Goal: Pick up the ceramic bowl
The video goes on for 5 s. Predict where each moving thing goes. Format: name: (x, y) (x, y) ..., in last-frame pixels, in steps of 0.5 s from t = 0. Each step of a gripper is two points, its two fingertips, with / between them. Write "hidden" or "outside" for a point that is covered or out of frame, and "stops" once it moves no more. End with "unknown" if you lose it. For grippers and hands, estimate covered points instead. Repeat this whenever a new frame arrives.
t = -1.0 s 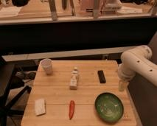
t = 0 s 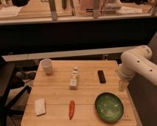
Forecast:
robot's right gripper: (122, 91)/(117, 73) (122, 91)/(117, 73) (121, 92)/(116, 75) (121, 96)/(113, 79) (121, 99)/(111, 82) (121, 102)/(110, 85) (121, 104)/(107, 88) (121, 107)/(106, 92) (121, 108)/(106, 95) (121, 109)/(105, 96) (120, 109)/(104, 97)

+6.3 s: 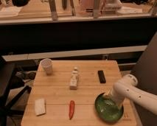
green ceramic bowl: (109, 108) (109, 108) (109, 107) (110, 106) (110, 106) (109, 104) (109, 102) (110, 101) (111, 100) (111, 100) (112, 98)
robot's right gripper: (120, 108)/(104, 96) (125, 111)/(108, 98) (131, 115)/(114, 101) (129, 118)/(113, 104) (125, 115)/(115, 106) (122, 112)/(120, 109) (122, 110)/(120, 109) (122, 110)/(120, 109) (122, 110)/(120, 109) (122, 110)/(121, 109) (124, 107)/(122, 106)

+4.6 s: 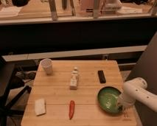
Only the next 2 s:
green ceramic bowl: (111, 100) (112, 97) (113, 95) (112, 92) (111, 90)
robot's right gripper: (122, 110)/(121, 109) (125, 106)/(123, 105) (127, 102)/(125, 100) (125, 98)/(123, 97) (124, 96)/(122, 95)

